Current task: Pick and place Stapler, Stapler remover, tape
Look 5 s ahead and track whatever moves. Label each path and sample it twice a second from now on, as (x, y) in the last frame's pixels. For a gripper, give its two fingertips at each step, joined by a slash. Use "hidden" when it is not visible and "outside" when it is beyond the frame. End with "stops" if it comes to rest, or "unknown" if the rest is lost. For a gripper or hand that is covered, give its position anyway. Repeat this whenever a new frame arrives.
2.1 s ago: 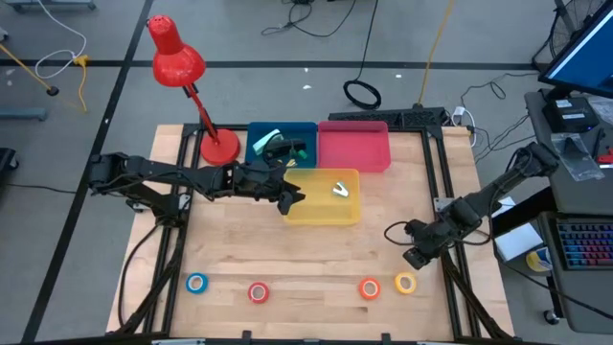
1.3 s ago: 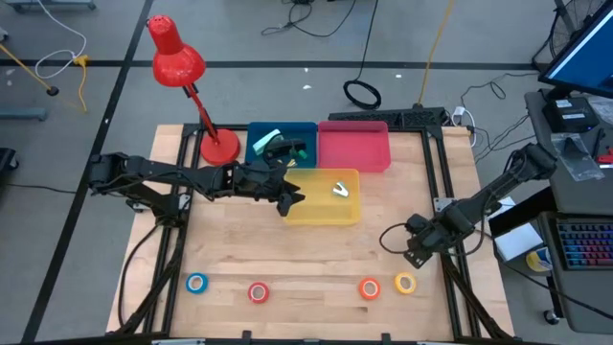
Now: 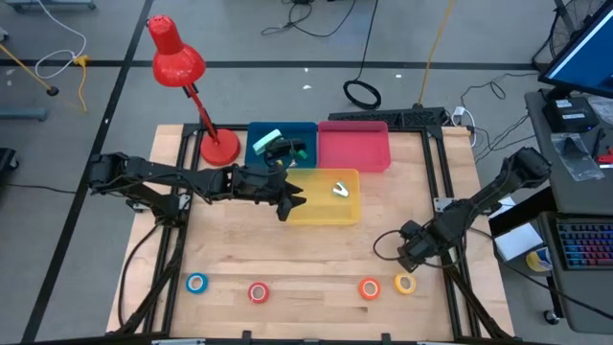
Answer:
robot's left gripper: (303, 190)/(308, 199) (304, 194)/(308, 204) (304, 204)/(304, 216) (270, 196)/(269, 208) (249, 196)/(247, 209) stops
robot's right gripper: (417, 256)/(421, 253) (417, 256)/(422, 253) (417, 254)/(421, 252) (415, 251)/(417, 250) (381, 229)/(382, 228) (330, 194)/(331, 192) (332, 202)/(333, 200) (335, 206)/(337, 202) (339, 211)/(341, 206) (399, 245)/(404, 241) (411, 266)/(417, 263)

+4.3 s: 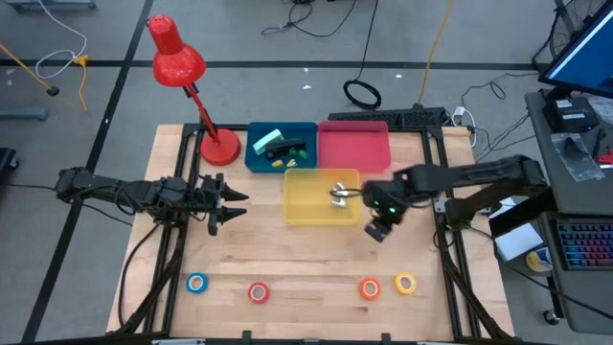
yellow tape roll: (405, 283) (405, 283) (405, 283) (405, 283) (405, 283) (405, 283) (404, 282) (405, 281) (378, 241) (367, 167) (365, 145)
robot's left gripper: (249, 198)/(248, 211) (249, 199)/(248, 211) (249, 199)/(248, 211) (249, 199)/(248, 211) (249, 199)/(248, 211) (249, 199)/(248, 211) (249, 199)/(248, 211) (249, 197)/(248, 209) (249, 196)/(249, 208) (249, 195)/(249, 207) (248, 185)/(250, 196)
robot's right gripper: (376, 233)/(380, 228) (412, 260)/(418, 256) (403, 278)/(410, 275) (408, 282)/(414, 280) (411, 282)/(418, 280) (409, 279)/(416, 276) (408, 281)/(414, 278) (414, 276)/(415, 275) (383, 243)/(384, 243) (369, 167)/(370, 167) (368, 146)/(370, 145)

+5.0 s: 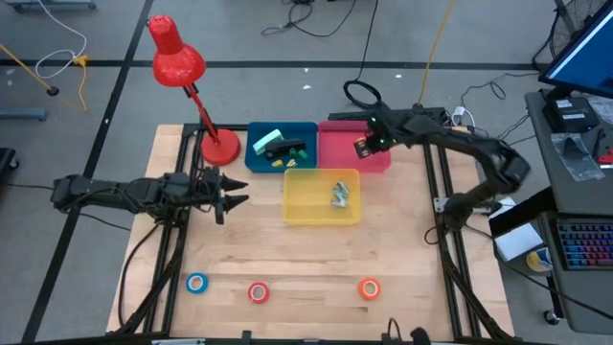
yellow tape roll: (365, 145) (375, 152) stops
robot's left gripper: (248, 185)/(250, 196) (248, 181)/(250, 191) (248, 180)/(250, 191) (248, 180)/(250, 191) (248, 181)/(250, 192) (248, 183)/(250, 194) (250, 192)/(249, 204) (250, 196)/(249, 208) (249, 203)/(247, 215) stops
robot's right gripper: (368, 146)/(370, 145) (379, 150)/(381, 149) (380, 151)/(383, 149) (380, 152)/(385, 148) (376, 166)/(380, 163) (368, 187)/(371, 183) (378, 235)/(382, 230) (378, 274)/(383, 270) (373, 281)/(377, 277) (374, 279)/(380, 276) (378, 286)/(384, 283)

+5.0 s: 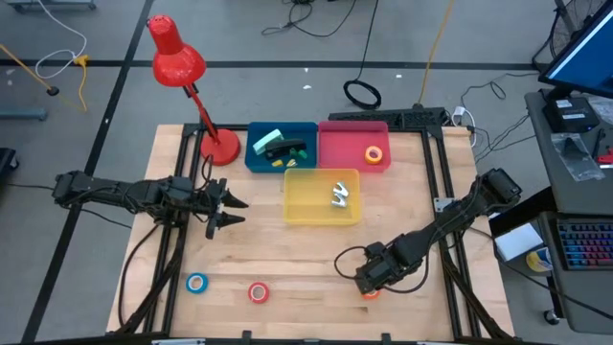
orange tape roll: (369, 288) (369, 288) (369, 289) (369, 289) (369, 289) (356, 265) (340, 235) (351, 150) (366, 138) (363, 131) (367, 134)
robot's right gripper: (378, 286)/(384, 283) (376, 283)/(382, 280) (375, 282)/(381, 279) (376, 284)/(381, 281) (371, 288)/(376, 284) (371, 285)/(374, 283) (344, 249)/(345, 248) (356, 150)/(357, 149) (371, 136)/(372, 135) (368, 130)/(370, 129) (379, 134)/(381, 133)

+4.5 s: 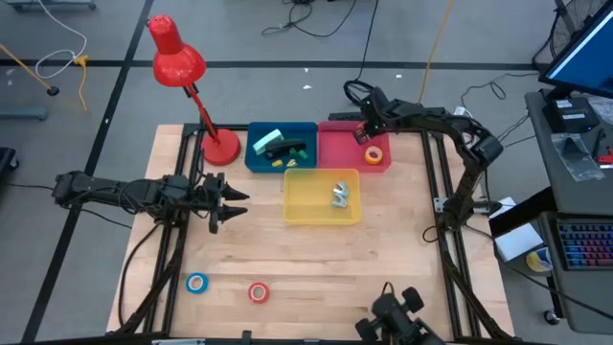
orange tape roll: (363, 131) (367, 134) (371, 138) hidden hidden (375, 138) stops
robot's left gripper: (249, 198)/(248, 210) (249, 198)/(248, 210) (249, 198)/(248, 209) (250, 197)/(248, 208) (250, 199)/(248, 206) (249, 204)/(247, 212) (249, 200)/(245, 207) (257, 218)/(254, 226) (257, 274)/(262, 280) (251, 285)/(260, 288) (246, 280)/(257, 283)
robot's right gripper: (368, 130)/(370, 129) (379, 134)/(381, 133) (378, 136)/(383, 133) (370, 130)/(375, 128) (362, 147)/(362, 147) (375, 171)/(375, 171) (390, 184)/(390, 184) (395, 190)/(395, 190) (391, 193)/(391, 193) stops

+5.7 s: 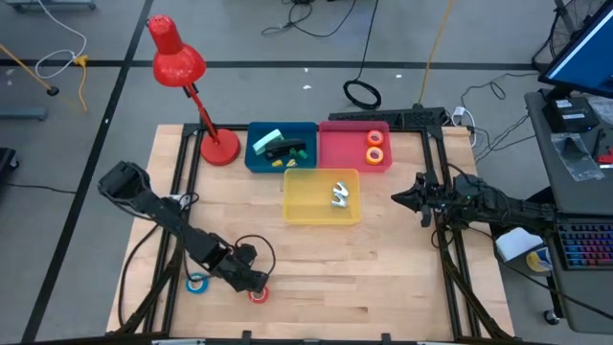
red tape roll: (258, 292) (258, 291) (258, 291) (268, 282) (300, 238) (336, 187) (354, 163) (358, 158) stops
robot's left gripper: (249, 284)/(260, 288) (246, 288)/(257, 292) (242, 285)/(252, 290) (249, 287)/(251, 288) (303, 241)/(304, 241) (330, 174)/(331, 175) (356, 156)/(358, 157) (356, 152)/(357, 154) (357, 155)/(358, 156) stops
robot's right gripper: (391, 198)/(391, 198) (391, 198)/(391, 198) (391, 198)/(391, 198) (391, 198)/(391, 198) (391, 198)/(391, 198) (391, 197)/(391, 197) (388, 181)/(388, 181) (376, 173)/(378, 164) (367, 172)/(367, 162) (355, 169)/(355, 160) (356, 162)/(356, 161)

